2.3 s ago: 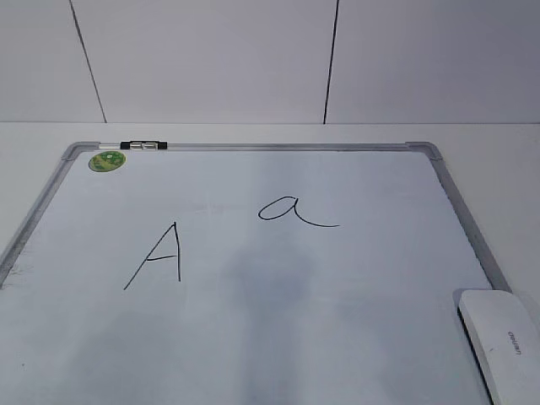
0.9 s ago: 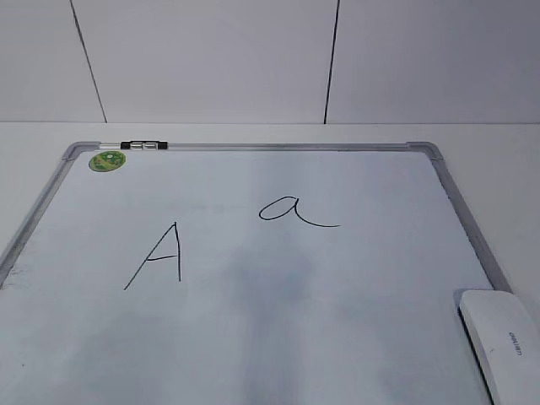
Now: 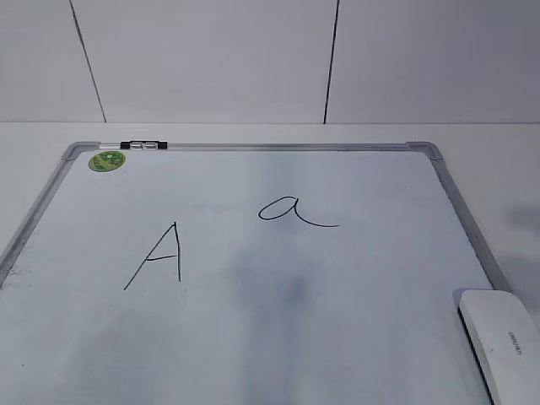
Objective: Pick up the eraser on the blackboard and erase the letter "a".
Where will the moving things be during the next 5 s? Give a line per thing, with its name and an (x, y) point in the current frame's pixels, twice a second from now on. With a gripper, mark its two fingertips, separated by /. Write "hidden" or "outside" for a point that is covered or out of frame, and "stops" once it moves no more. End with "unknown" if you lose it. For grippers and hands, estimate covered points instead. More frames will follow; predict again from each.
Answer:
robot's right gripper: outside outside outside outside (510, 352)/outside (531, 345)/outside (486, 352)/outside (490, 336)/outside (487, 340)/outside (481, 358)/outside (477, 358)/outside

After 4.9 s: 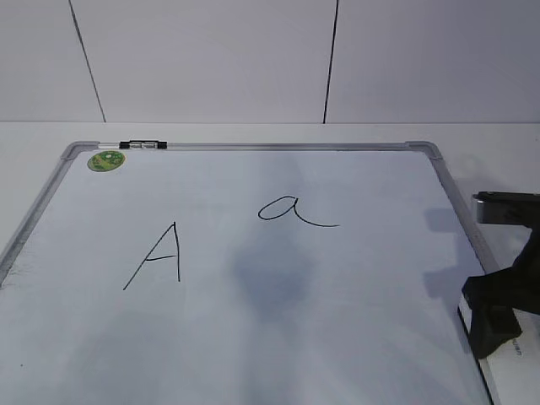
white board eraser: (508, 353) (508, 353) (508, 353) (508, 353) (508, 353) (508, 353) (508, 353) (508, 353) (508, 352) (515, 340) (522, 329)
robot's right gripper: (478, 356)/outside (470, 353)/(533, 353) (471, 353)/(532, 353) (472, 352)/(532, 352) (476, 357)/(535, 356) (476, 363)/(535, 362) (476, 363)/(533, 361) (478, 363)/(532, 361) (478, 361)/(532, 360) (486, 329)/outside (495, 333)/outside

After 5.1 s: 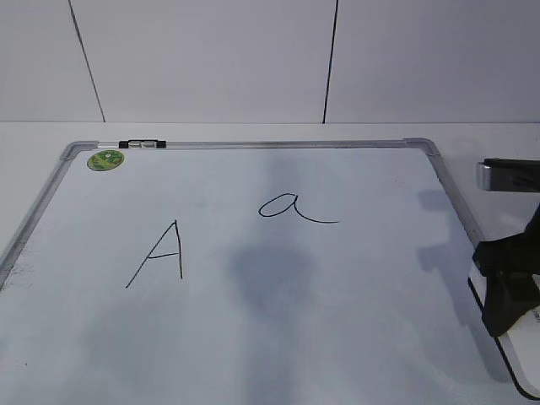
white board eraser: (523, 327) (523, 324) (523, 321) (523, 317) (522, 313) (522, 311) (522, 310) (522, 310) (521, 309) (507, 286) (444, 237)
robot's left gripper: outside outside outside outside/(17, 199) (15, 215)/(35, 215) (25, 210)/(42, 210) (29, 216)/(41, 217) (29, 215)/(40, 215) (34, 222)/(42, 223) stops
robot's right gripper: (496, 333)/outside (495, 333)/outside (494, 327)/outside (496, 327)/outside (493, 320)/outside (493, 318)/outside (493, 318)/outside (493, 318)/outside (493, 318)/outside (483, 312)/(538, 310) (412, 242)/(462, 234)

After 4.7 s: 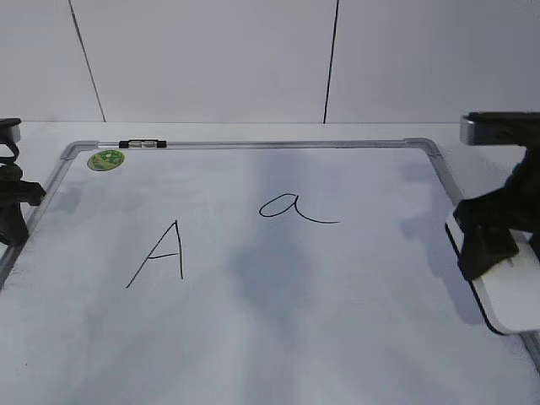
white board eraser: (495, 267) (403, 219) (337, 199) (317, 208) (303, 213) (273, 228) (321, 200) (317, 203) (283, 211) (316, 165) (404, 195)
robot's right gripper: (470, 280)/(524, 276) (367, 227)/(413, 217) (307, 194)/(346, 188) (297, 212)/(335, 206) (283, 216)/(321, 208) (243, 235)/(281, 222) (309, 202)/(346, 196) (281, 215)/(317, 203) (258, 215)/(295, 200) (283, 165)/(324, 150) (393, 194)/(439, 185)

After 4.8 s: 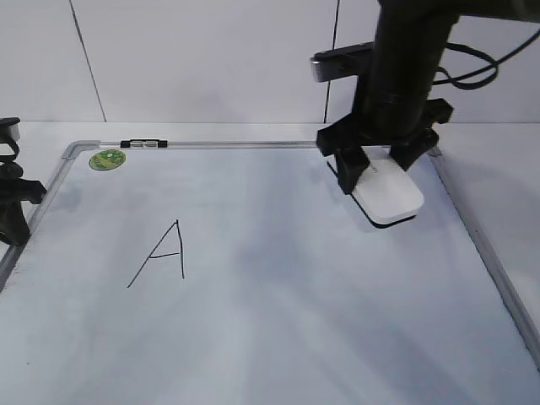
white board eraser: (375, 184) (446, 212) (463, 228) (458, 230) (458, 229) (456, 233) stops
robot's left gripper: (39, 223)/(43, 223) (39, 223)/(43, 223) (39, 223)/(43, 223) (39, 223)/(43, 223) (39, 223)/(43, 223) (38, 223)/(44, 223) (38, 223)/(44, 223) (38, 223)/(44, 223) (33, 214)/(55, 213) outside/(19, 144) outside
robot's right gripper: (345, 187)/(388, 174) (434, 227)/(483, 220) (438, 226)/(486, 224) (429, 228)/(476, 225) (430, 230)/(476, 227) (428, 236)/(474, 233) (425, 236)/(476, 233) (432, 189)/(484, 184) (437, 160)/(492, 157) (466, 123)/(526, 119) outside

